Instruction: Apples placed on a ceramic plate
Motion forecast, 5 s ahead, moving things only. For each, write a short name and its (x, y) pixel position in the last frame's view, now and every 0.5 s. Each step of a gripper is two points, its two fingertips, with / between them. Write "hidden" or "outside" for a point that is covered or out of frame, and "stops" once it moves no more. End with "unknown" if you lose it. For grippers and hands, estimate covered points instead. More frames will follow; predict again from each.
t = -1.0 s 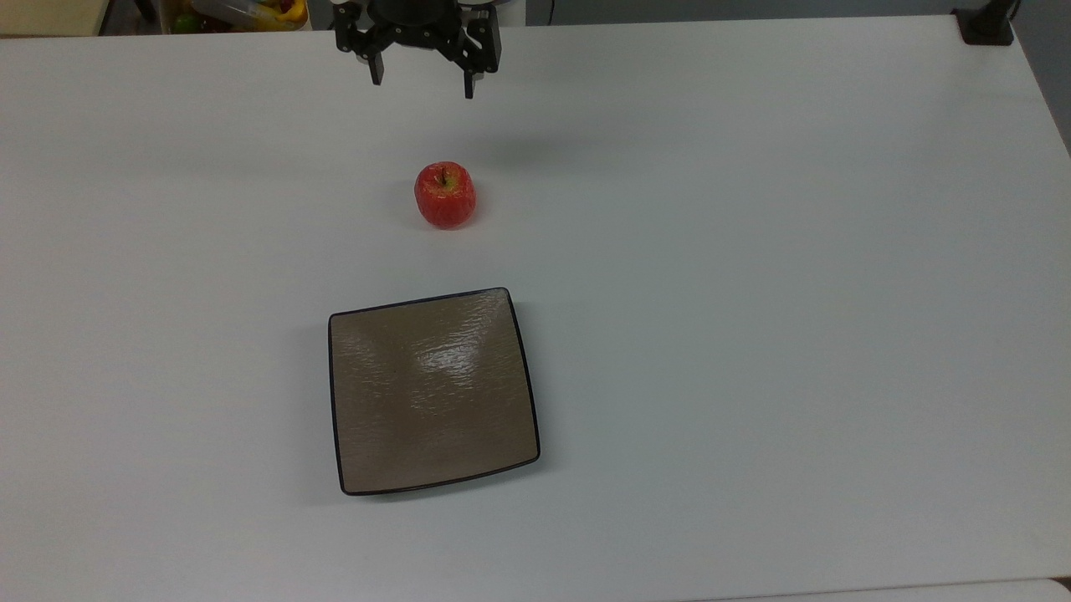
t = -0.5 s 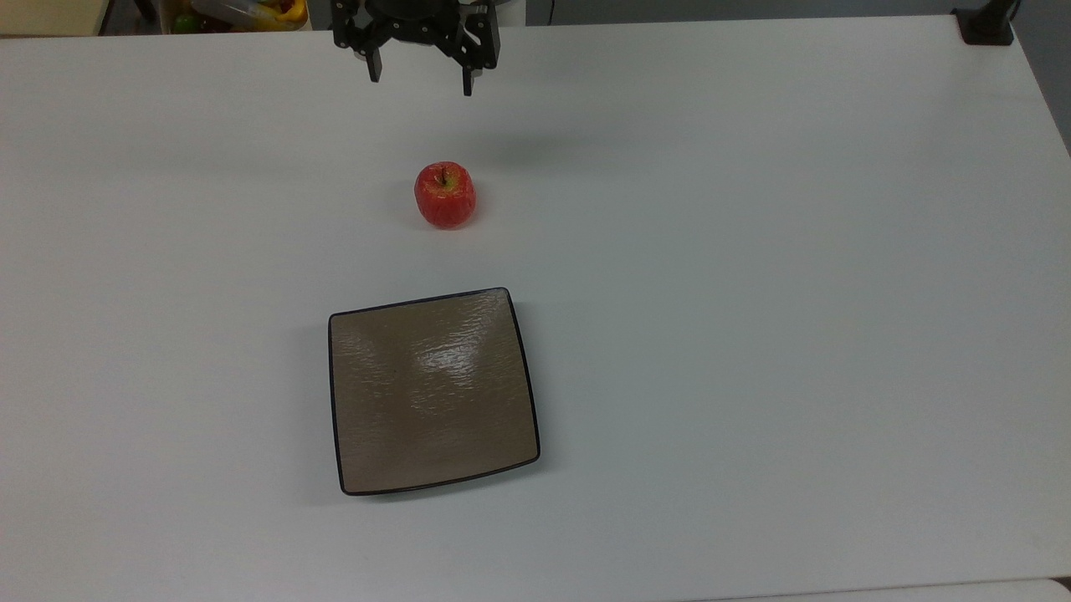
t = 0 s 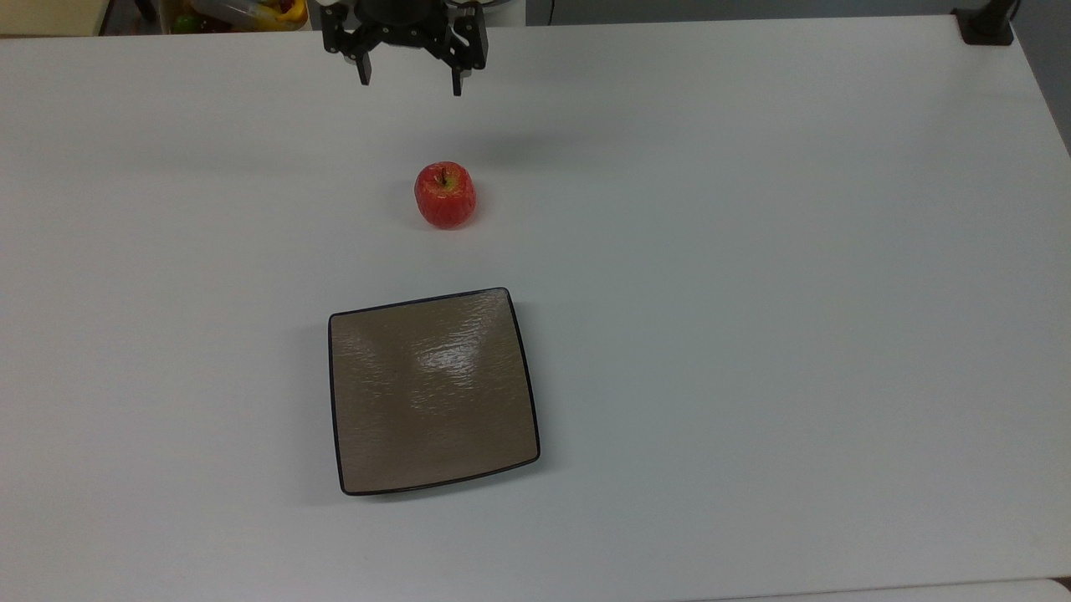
red apple: (445, 196) (445, 196) (445, 196) (445, 196) (447, 196) (447, 197) (439, 196) (426, 223) (410, 271) (408, 320) (419, 351)
gripper: (371, 81)/(453, 90) (380, 125)/(458, 133) (392, 169)/(464, 175) (400, 186)/(469, 191) (420, 194)/(474, 197) (420, 196)/(473, 199) (412, 191)/(468, 197) (399, 213)/(456, 227) (384, 254)/(437, 276) (384, 303)/(430, 333) (397, 333)/(441, 365)

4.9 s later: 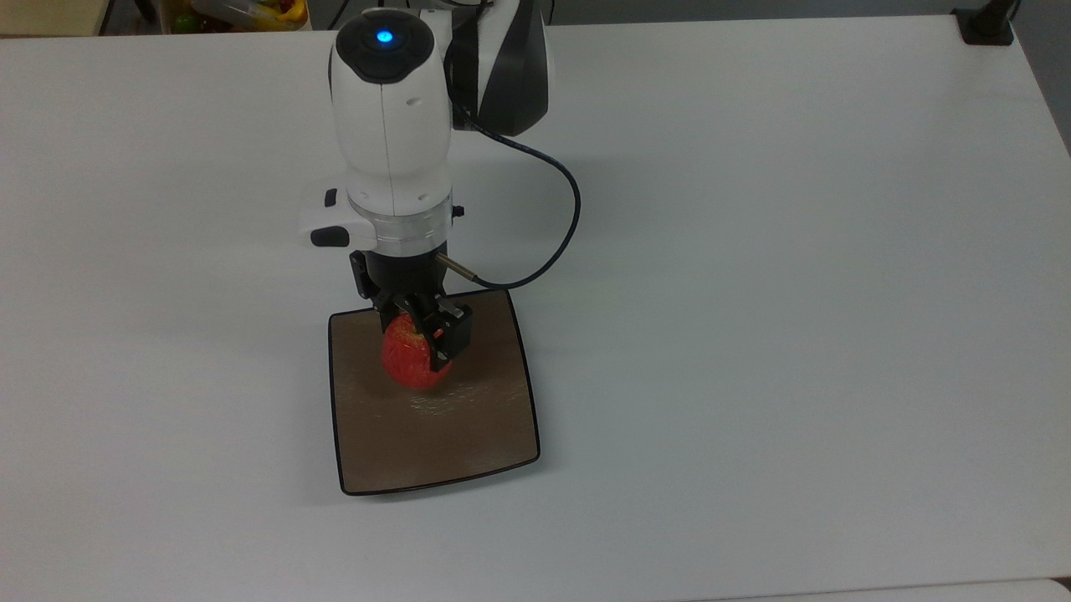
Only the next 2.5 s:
red apple: (417, 350) (428, 356) (429, 369) stops
gripper: (394, 331)/(438, 362) (405, 335)/(450, 368) (397, 328)/(455, 369) (381, 321)/(440, 362) (374, 225)/(454, 248) (392, 129)/(475, 145)

